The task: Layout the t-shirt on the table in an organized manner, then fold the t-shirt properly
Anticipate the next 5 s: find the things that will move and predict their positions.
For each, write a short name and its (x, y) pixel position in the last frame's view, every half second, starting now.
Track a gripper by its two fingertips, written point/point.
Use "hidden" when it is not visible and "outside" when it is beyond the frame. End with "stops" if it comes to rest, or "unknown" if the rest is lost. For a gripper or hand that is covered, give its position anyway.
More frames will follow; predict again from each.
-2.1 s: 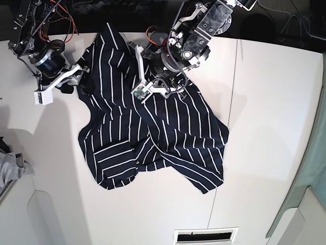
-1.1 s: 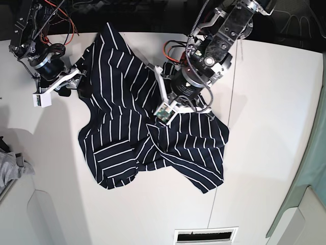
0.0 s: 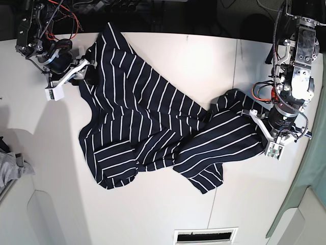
navy striped t-shirt: (155, 124) (157, 122) (155, 119) (150, 118) (145, 116) (145, 116) (145, 116) (145, 115) (145, 114) (142, 105) (140, 97)
robot's left gripper: (257, 152)/(257, 151) (296, 144)/(295, 144) (285, 127)/(284, 126) (302, 142)/(301, 142) (258, 119)/(257, 119) (283, 123)/(275, 121) (276, 88)/(264, 87) (265, 92)/(254, 91) (267, 86)/(266, 86) (265, 71)/(263, 70) (284, 85)/(277, 81)
robot's right gripper: (96, 86)/(83, 86) (57, 94)/(56, 94) (55, 95)/(54, 95) (31, 94)/(30, 94) (52, 103)/(52, 103) (28, 102)/(18, 99) (46, 70)/(34, 66) (70, 73)/(56, 71) (41, 82)/(40, 82) (31, 68)/(21, 65) (26, 88)/(15, 84)

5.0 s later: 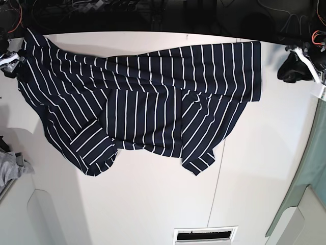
navy striped t-shirt: (140, 97) (140, 97) (140, 97) (140, 97) (140, 100) (141, 103) (138, 118) (139, 121) (140, 121) (140, 121) (144, 122)
robot's left gripper: (281, 82)/(274, 78) (273, 117)/(261, 111) (239, 149)/(227, 142) (207, 142)/(207, 142) (242, 145)/(242, 144) (229, 127)/(228, 127) (245, 143)/(244, 143) (248, 135)/(247, 135) (249, 169)/(235, 162) (246, 183)/(232, 181) (229, 168)/(224, 167)
robot's right gripper: (26, 85)/(15, 81) (51, 144)/(36, 143) (94, 143)/(79, 142) (86, 140)/(81, 140) (56, 168)/(55, 168) (51, 151)/(49, 150) (72, 215)/(58, 211) (69, 170)/(51, 166) (53, 137)/(53, 136) (66, 139)/(66, 139) (74, 133)/(74, 133)

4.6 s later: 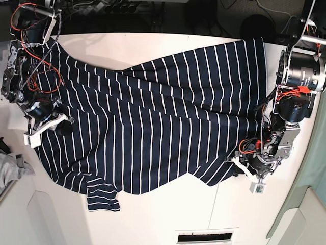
navy striped t-shirt: (141, 121) (144, 122) (148, 122) (149, 122) (149, 122) (149, 123) (149, 123) (149, 124) stops
robot's left gripper: (245, 179)/(232, 178) (231, 169)/(229, 169) (243, 190)/(241, 189) (257, 176)/(249, 172) (231, 97)/(223, 91) (243, 90)/(235, 84) (236, 101)/(228, 93) (220, 74)/(212, 66) (223, 74)/(216, 66) (227, 74)/(219, 65) (227, 72)/(220, 64)
robot's right gripper: (68, 137)/(68, 137) (73, 130)/(73, 130) (65, 105)/(64, 105) (58, 113)/(58, 113) (58, 110)/(58, 110) (38, 104)/(38, 104) (37, 133)/(36, 133) (38, 103)/(38, 103) (43, 88)/(42, 88) (39, 135)/(39, 135) (20, 120)/(11, 113)

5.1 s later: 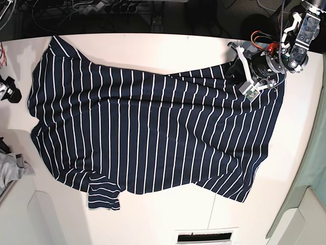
navy striped t-shirt: (149, 127) (149, 127) (148, 125) (140, 113) (139, 110) (139, 110) (139, 109) (139, 109) (144, 112) (150, 114) (151, 114)
robot's left gripper: (227, 72)/(220, 64) (226, 72)/(219, 64) (227, 73)/(219, 65) (231, 57)/(225, 47) (232, 65)/(226, 55) (218, 69)/(211, 60) (183, 81)/(174, 73) (186, 81)/(178, 74) (190, 81)/(182, 74) (197, 81)/(189, 74) (211, 78)/(203, 71)
robot's right gripper: (17, 108)/(9, 102) (35, 71)/(27, 66) (37, 76)/(37, 76) outside (9, 88)/(0, 87) (8, 59)/outside (8, 58)/(1, 55) (15, 66)/(10, 63) (12, 114)/(12, 114) (76, 146)/(63, 145) (37, 131)/(26, 127)

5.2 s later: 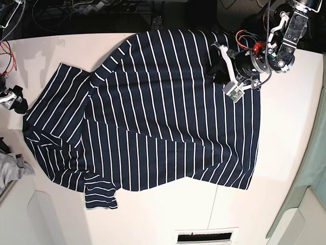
navy striped t-shirt: (151, 114) (151, 114) (151, 114) (150, 114) (146, 112) (144, 110) (142, 107) (141, 106) (141, 106) (141, 107) (142, 109)
robot's left gripper: (210, 78)/(203, 71) (210, 79)/(203, 72) (210, 79)/(202, 72) (210, 79)/(203, 72) (213, 82)/(205, 75) (213, 84)/(205, 77) (213, 85)/(205, 78) (214, 85)/(206, 78) (217, 95)/(210, 87) (233, 109)/(225, 104) (231, 118)/(228, 117)
robot's right gripper: (25, 116)/(16, 110) (38, 101)/(29, 95) (49, 106)/(41, 102) (46, 102)/(46, 102) (33, 75)/(32, 75) (38, 49)/(37, 49) (39, 38)/(38, 38) (42, 53)/(35, 53) (26, 97)/(19, 96) (24, 115)/(23, 115) (53, 119)/(53, 119)

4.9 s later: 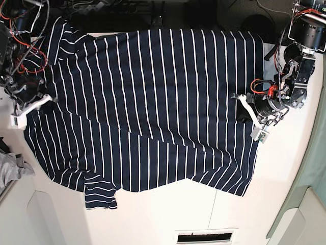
navy striped t-shirt: (142, 107) (141, 114) (141, 114) (142, 114) (144, 118) stops
robot's left gripper: (233, 113)/(230, 111) (233, 138)/(231, 137) (235, 135)/(233, 134) (230, 105)/(228, 104) (238, 124)/(235, 123) (244, 127)/(236, 122) (273, 99)/(262, 94) (254, 84)/(244, 79) (255, 83)/(245, 78) (286, 90)/(275, 89) (269, 76)/(259, 74)
robot's right gripper: (48, 113)/(47, 113) (54, 138)/(54, 138) (34, 132)/(34, 132) (39, 111)/(39, 111) (41, 131)/(41, 131) (21, 139)/(21, 139) (9, 84)/(9, 84) (26, 58)/(18, 55) (51, 55)/(42, 53) (56, 56)/(48, 54) (56, 56)/(49, 53)

